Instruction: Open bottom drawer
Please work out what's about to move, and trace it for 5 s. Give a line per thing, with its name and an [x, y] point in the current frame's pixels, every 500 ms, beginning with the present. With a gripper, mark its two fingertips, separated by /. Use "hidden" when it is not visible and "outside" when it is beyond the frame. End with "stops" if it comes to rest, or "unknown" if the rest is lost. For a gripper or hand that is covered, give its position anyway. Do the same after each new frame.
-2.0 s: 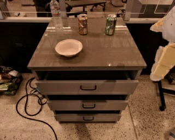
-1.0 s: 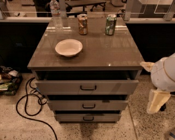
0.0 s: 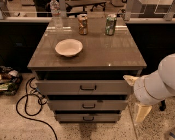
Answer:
robot gripper with yellow fingers: [124, 77]/[137, 121] [118, 86]/[130, 129] [110, 100]/[121, 139] [102, 107]/[111, 139] [95, 109]/[103, 139] [93, 109]/[101, 139] [93, 114]/[99, 139] [92, 117]/[98, 139] [90, 118]/[95, 139] [89, 119]/[93, 139] [89, 120]/[92, 139]

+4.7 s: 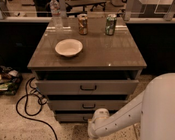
robot gripper with yellow fingers: [89, 119]/[93, 139] [89, 120]/[92, 139] [89, 121]/[93, 139] [91, 122]/[94, 139] [92, 122]/[97, 139] [91, 122]/[96, 139] [88, 121]/[93, 139] [86, 120]/[91, 139] [85, 119]/[90, 139] stops

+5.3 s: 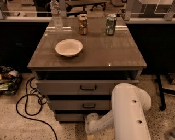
gray drawer with black handle: [88, 116] [88, 116] [88, 116] [88, 116] [88, 116] [88, 116] [88, 117] [88, 119] [88, 119] [88, 120] [88, 121]
robot gripper with yellow fingers: [86, 118]/[90, 139] [88, 118]/[91, 139] [88, 117]/[91, 139] [89, 117]/[91, 138] [89, 118]/[90, 133] [89, 119]/[90, 126] [89, 121]/[89, 123] [89, 124]/[89, 126] [89, 126]/[90, 127] [89, 127]/[90, 129] [89, 129]/[90, 131]

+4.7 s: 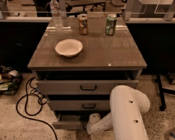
gray drawer with black handle: [88, 121] [88, 121] [88, 121] [88, 123] [88, 124] [88, 124] [88, 125] [88, 126] [88, 127] stops
robot gripper with yellow fingers: [89, 128]/[90, 130] [89, 129]/[90, 131] [89, 130]/[90, 132] [89, 133]/[89, 135] [89, 135]/[89, 137] [89, 136]/[89, 138] [89, 138]/[89, 139] outside outside outside outside

